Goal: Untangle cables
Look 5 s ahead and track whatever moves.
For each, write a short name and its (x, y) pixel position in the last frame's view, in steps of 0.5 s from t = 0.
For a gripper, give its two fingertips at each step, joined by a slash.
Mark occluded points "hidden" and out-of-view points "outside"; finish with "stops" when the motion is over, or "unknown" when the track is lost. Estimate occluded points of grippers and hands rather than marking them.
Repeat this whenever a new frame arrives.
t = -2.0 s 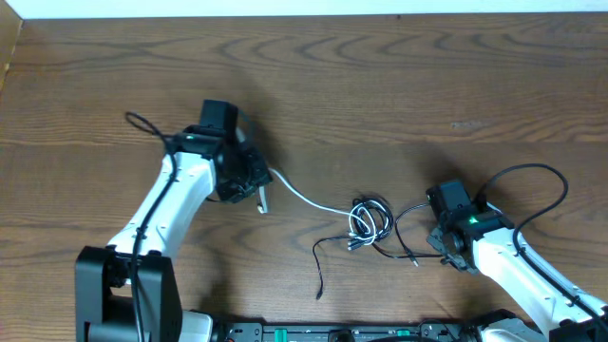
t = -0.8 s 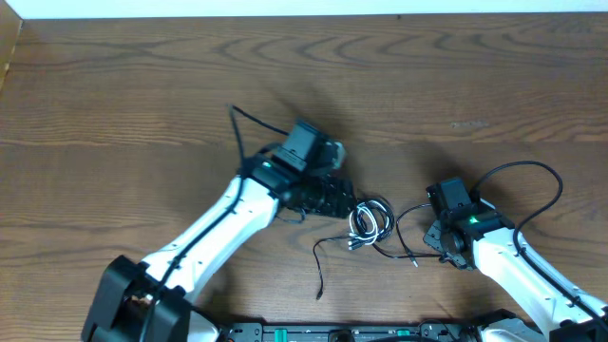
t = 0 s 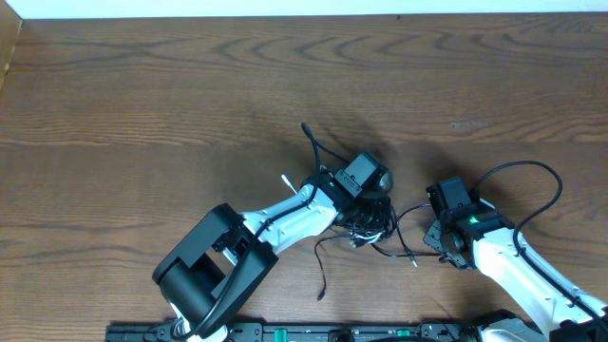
white cable: (350, 217) (358, 190) (350, 181) (359, 182) (367, 185) (371, 186) (376, 185) (389, 184) (412, 208) (381, 193) (365, 190)
short black cable: (391, 233) (383, 218) (372, 218) (395, 230) (403, 231) (404, 231) (407, 230) (417, 234) (450, 261) (435, 224) (418, 215)
long black cable: (356, 233) (345, 206) (324, 210) (337, 209) (350, 209) (351, 209) (355, 207) (371, 205) (416, 218) (403, 203) (385, 199)
robot's left gripper: (384, 223)/(389, 223) (380, 194)/(381, 194) (358, 200)/(359, 200) (368, 200)/(369, 200) (379, 206)/(379, 206) (377, 204)/(378, 204) (378, 203)/(379, 203) (392, 202)/(393, 202) (342, 218)/(344, 218) (286, 186)/(288, 185) (341, 207)/(343, 207)
robot's right gripper: (439, 237)/(458, 250) (409, 226)/(438, 233) (379, 206)/(407, 204) (372, 197)/(394, 199) (371, 196)/(388, 201) (368, 200)/(383, 205) (366, 199)/(382, 205) (378, 209)/(380, 210) (438, 229)/(438, 229) (418, 202)/(418, 202) (375, 191)/(375, 191)

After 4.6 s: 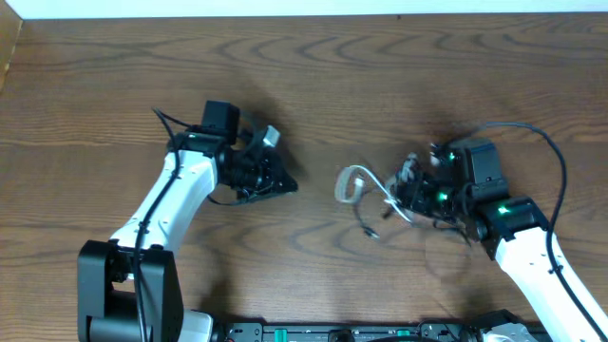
white cable: (372, 188) (363, 190) (354, 192) (355, 194) (351, 199) (347, 204) (345, 207) (345, 204) (339, 201) (349, 204) (375, 208)
short black cable: (429, 213) (416, 216) (403, 219) (403, 220) (398, 220) (393, 219) (390, 219) (386, 218) (379, 216) (387, 229) (409, 257)
long black cable: (397, 199) (382, 199) (368, 199) (369, 199) (365, 201) (361, 204) (360, 204) (359, 200) (357, 196) (371, 202) (404, 214)
robot's left gripper: (295, 188)/(296, 188) (350, 206)/(351, 207) (360, 196)/(362, 196) (366, 182)/(370, 181) (359, 187)/(365, 185) (357, 188)/(366, 185) (357, 188)/(367, 186) (345, 176)/(353, 173) (355, 184)/(363, 183) (347, 189)/(348, 189) (327, 191)/(329, 191)
robot's right gripper: (399, 192)/(399, 192) (372, 191)/(372, 191) (368, 193)/(368, 193) (371, 194)/(371, 194) (387, 206)/(387, 206) (361, 209)/(361, 209) (360, 210)/(360, 210) (362, 201)/(362, 201) (357, 200)/(357, 200) (360, 201)/(360, 201) (425, 220)/(427, 220)

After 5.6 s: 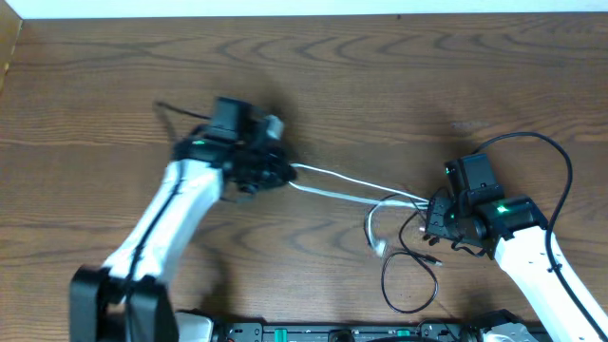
white cable: (366, 199) (416, 193) (393, 204) (339, 212) (326, 216) (324, 218) (323, 219) (325, 223) (334, 221) (351, 222) (364, 225)
short black cable: (416, 262) (420, 263) (407, 255) (386, 240) (380, 238) (378, 239) (379, 240) (381, 241) (387, 241) (396, 242) (403, 245)
long black cable: (427, 217) (426, 215) (393, 217) (343, 218) (329, 222) (326, 225) (326, 227) (328, 229) (337, 227) (353, 230) (367, 236)
robot's left gripper: (292, 175)/(293, 175) (216, 146)/(217, 145) (245, 152)/(246, 152) (292, 178)/(297, 177) (328, 214)/(333, 214) (317, 220)/(334, 221) (308, 203)/(325, 204) (312, 215)/(323, 215) (339, 206)/(340, 206) (361, 208)/(363, 208) (378, 211)/(379, 212)
robot's right gripper: (441, 222)/(441, 222) (447, 221)/(448, 221) (379, 200)/(387, 199) (405, 210)/(417, 211) (408, 209)/(420, 210) (408, 209)/(420, 210) (408, 209)/(421, 211) (408, 210)/(421, 211) (406, 209)/(422, 211) (390, 203)/(409, 205) (390, 203)/(403, 204)

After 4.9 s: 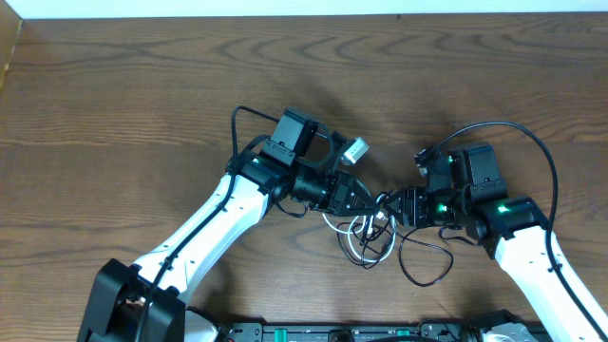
white cable: (365, 225) (361, 223) (357, 222) (377, 220) (389, 218) (371, 223) (358, 242) (356, 247) (357, 247) (359, 242) (326, 227)
short black cable: (404, 245) (401, 245) (401, 245) (410, 242) (418, 236) (405, 231) (391, 232) (388, 233) (386, 232) (378, 220) (328, 187)
long black cable: (367, 236) (366, 236) (362, 234) (389, 228) (408, 224) (395, 227) (375, 236) (371, 237) (372, 237) (371, 233) (316, 206)
robot's left gripper: (377, 211)/(378, 211) (378, 212)/(379, 212) (375, 207)/(376, 208) (388, 200)/(389, 200) (380, 192)/(380, 192) (301, 191)/(306, 190) (318, 200)/(338, 197) (344, 221)/(362, 225) (335, 221)/(354, 222) (338, 217)/(339, 217) (303, 169)/(305, 169)
robot's right gripper: (385, 204)/(404, 205) (394, 206)/(405, 207) (373, 212)/(387, 210) (394, 205)/(396, 205) (442, 223)/(444, 223) (401, 221)/(401, 221) (391, 217)/(391, 217) (386, 214)/(386, 214) (385, 213)/(385, 213) (398, 221)/(398, 221) (437, 219)/(449, 222)

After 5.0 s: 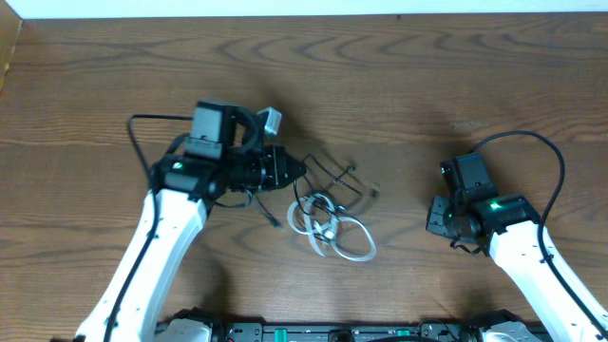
white cable: (326, 227) (309, 221) stops
short black cable: (328, 187) (334, 188) (350, 187) (356, 191) (350, 182) (354, 182) (354, 185) (361, 191) (369, 185) (360, 170) (335, 184)
long black cable: (316, 206) (324, 199) (325, 197) (325, 194) (325, 194) (325, 194) (325, 194) (325, 194) (324, 192) stops
robot's left gripper: (303, 169)/(305, 169) (341, 179)/(342, 179) (361, 184)/(362, 185) (344, 175)/(345, 176) (343, 179)/(344, 180) (347, 180)/(347, 181) (347, 180)/(348, 181) (347, 180)/(348, 181) (337, 166)/(338, 166) (310, 130)/(310, 130) (271, 138)/(273, 137)
robot's right gripper: (437, 219)/(449, 222) (369, 196)/(384, 193) (371, 190)/(378, 188) (415, 203)/(428, 207) (374, 179)/(391, 179) (383, 160)/(401, 162) (354, 168)/(370, 167) (377, 187)/(392, 190) (449, 214)/(463, 221) (472, 213)/(495, 229) (498, 208)/(522, 234)

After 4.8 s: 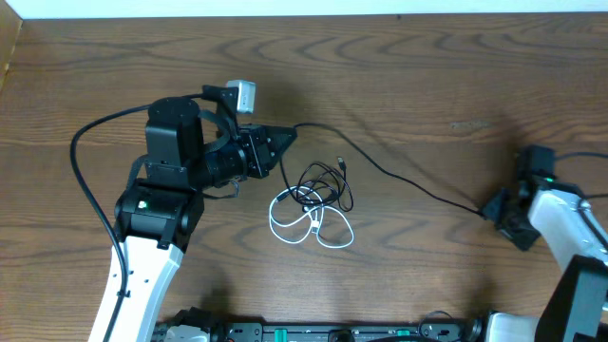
short black cable: (359, 169) (299, 207) (312, 193) (324, 178) (334, 164) (336, 161) (337, 157) (345, 147) (396, 133) (463, 150) (496, 161)
robot's left gripper: (292, 132)/(294, 132) (247, 139)/(249, 138) (295, 125)/(296, 125) (330, 118)/(331, 118) (332, 116)/(333, 115) (331, 118)/(332, 117) (291, 165)/(305, 161) (293, 184)/(313, 179) (305, 201)/(325, 198) (294, 202)/(315, 200) (293, 203)/(313, 201)
robot's right gripper: (491, 216)/(516, 237) (479, 180)/(502, 204) (401, 190)/(417, 189) (346, 208)/(355, 183) (321, 207)/(329, 188) (328, 204)/(328, 204) (328, 202)/(328, 202) (323, 175)/(323, 175) (363, 148)/(363, 148) (460, 162)/(460, 162) (578, 151)/(578, 151)

